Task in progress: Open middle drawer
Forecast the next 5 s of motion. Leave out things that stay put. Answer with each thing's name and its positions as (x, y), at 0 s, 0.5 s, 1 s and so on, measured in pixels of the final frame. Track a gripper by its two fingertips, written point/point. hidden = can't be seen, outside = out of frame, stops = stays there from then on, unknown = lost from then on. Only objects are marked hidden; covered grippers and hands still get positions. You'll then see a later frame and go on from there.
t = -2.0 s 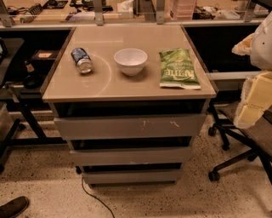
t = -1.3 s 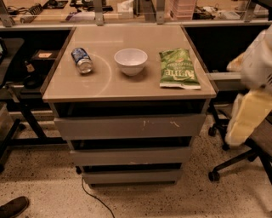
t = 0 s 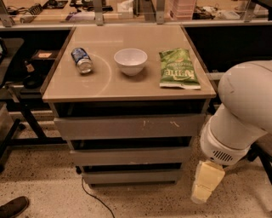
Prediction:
robot gripper: (197, 201)/(208, 124) (182, 207)/(195, 141) (163, 201)/(178, 150) (160, 201)/(176, 151) (155, 193)/(172, 150) (154, 188)/(171, 148) (152, 187)/(169, 148) (152, 186)/(169, 150) (151, 182)/(168, 149) (149, 180)/(167, 148) (147, 177)/(165, 147)

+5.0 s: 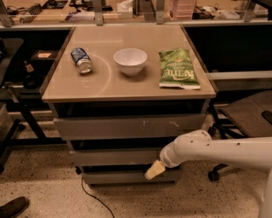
robot gripper: (147, 177)/(165, 147) (148, 175)/(165, 146) (149, 172)/(165, 145) (149, 171)/(165, 145) (149, 170)/(164, 144) (151, 170)/(162, 146) (154, 164)/(159, 151) (157, 159)/(159, 153) (159, 157)/(159, 154) stops

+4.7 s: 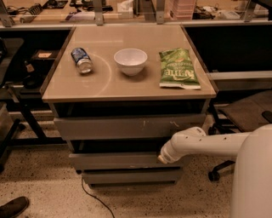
gray drawer: (131, 139) (131, 140) (131, 143) (131, 146) (132, 149) stops
robot gripper: (159, 158)/(159, 155) (158, 159)/(159, 156) (159, 162)/(160, 159) (160, 165)/(161, 162) (162, 169)/(163, 166) (164, 169)/(165, 167) (167, 172)/(168, 170) (169, 179)/(170, 177) (170, 184)/(171, 181) (167, 187)/(173, 178) (162, 199)/(179, 166)

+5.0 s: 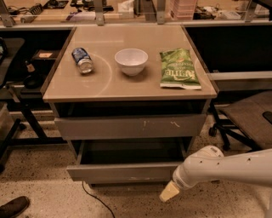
gray drawer: (132, 148) (132, 148) (132, 148) (132, 148) (132, 148) (132, 148) (132, 151) (132, 154) stops
robot gripper: (162, 199)/(179, 166) (160, 198)/(178, 165) (158, 194)/(175, 161) (156, 189)/(171, 156) (154, 186)/(167, 155) (154, 189)/(165, 158) (156, 196)/(166, 163) (160, 205)/(172, 170) (160, 205)/(172, 170) (156, 199)/(168, 165) (154, 195)/(165, 162)

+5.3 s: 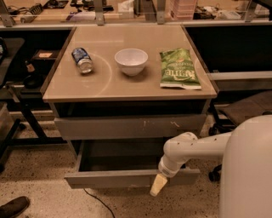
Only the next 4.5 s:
gray drawer: (132, 154) (132, 154) (132, 155) (132, 160) (132, 163) (132, 164) (132, 164) (132, 164) (132, 164) (133, 168)
robot gripper: (153, 194)/(163, 161) (155, 197)/(164, 164) (158, 201)/(166, 168) (162, 207)/(170, 174) (165, 211)/(173, 178) (168, 214)/(176, 179) (164, 213)/(173, 178) (162, 212)/(170, 177) (159, 212)/(167, 176) (168, 216)/(177, 184)

